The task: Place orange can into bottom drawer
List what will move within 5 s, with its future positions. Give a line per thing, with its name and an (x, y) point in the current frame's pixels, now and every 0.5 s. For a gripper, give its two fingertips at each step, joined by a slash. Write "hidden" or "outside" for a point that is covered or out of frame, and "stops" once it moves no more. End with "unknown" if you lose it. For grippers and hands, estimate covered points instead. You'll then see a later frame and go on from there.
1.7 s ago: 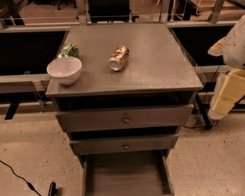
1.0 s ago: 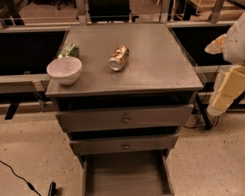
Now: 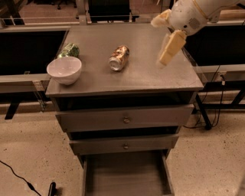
orange can: (119, 58) (119, 58) (119, 58) (119, 58) (119, 58) (119, 58) (121, 59) (129, 58) (154, 55) (165, 74) (176, 92)
robot gripper: (152, 23)/(159, 66) (140, 15)/(138, 52) (131, 18)/(124, 50) (124, 26)/(114, 54) (122, 33)/(112, 60) (122, 38)/(114, 65) (120, 42)/(118, 66) (126, 42)/(129, 68) (147, 35)/(156, 69) (159, 53)/(165, 88) (171, 72)/(175, 108)

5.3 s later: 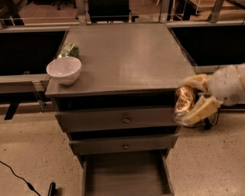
orange can: (184, 105) (182, 118) (183, 121) (181, 137) (179, 154) (176, 156) (165, 164) (164, 164) (159, 164) (150, 169) (147, 170)
robot gripper: (178, 84)/(181, 122) (178, 97)/(181, 133) (180, 102)/(183, 136) (177, 119)/(181, 151) (174, 136)/(179, 167) (172, 139)/(176, 169) (163, 147)/(165, 176) (162, 147)/(163, 176) (158, 148)/(157, 177) (150, 154)/(149, 182) (147, 155)/(146, 184)

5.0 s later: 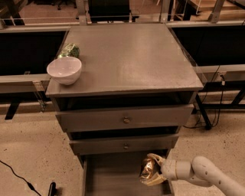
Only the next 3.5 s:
orange can: (147, 170) (144, 175) (140, 183) (137, 183) (134, 180) (131, 178) (131, 177) (131, 175)
robot gripper: (147, 155)/(146, 184) (143, 161)/(142, 188) (139, 170)/(139, 194) (135, 170)/(137, 194) (133, 168)/(134, 194) (130, 166)/(129, 190) (129, 164)/(128, 188) (132, 161)/(131, 192)

